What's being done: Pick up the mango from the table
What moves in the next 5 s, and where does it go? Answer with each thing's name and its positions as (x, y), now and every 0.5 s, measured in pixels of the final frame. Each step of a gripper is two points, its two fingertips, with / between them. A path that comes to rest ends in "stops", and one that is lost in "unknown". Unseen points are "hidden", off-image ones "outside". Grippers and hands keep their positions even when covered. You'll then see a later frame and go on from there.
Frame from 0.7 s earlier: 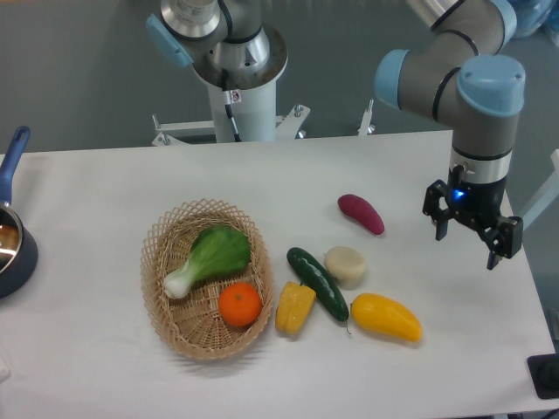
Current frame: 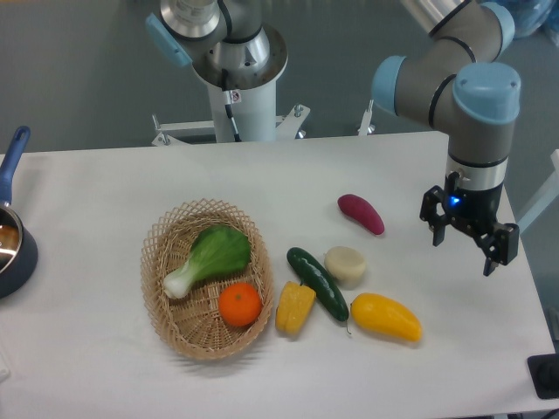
yellow mango: (385, 318) (385, 318) (385, 318) (385, 318) (385, 318) (385, 318) (386, 321) (384, 322) (380, 323) (367, 316) (359, 306)
gripper: (488, 270)/(440, 243) (464, 299)/(415, 274) (433, 329)/(386, 303) (422, 333)/(387, 298) (405, 320)/(385, 279) (392, 334)/(375, 292) (392, 336)/(377, 299) (387, 329)/(378, 309) (387, 332)/(374, 312) (384, 322)/(359, 307) (378, 300)/(347, 289)

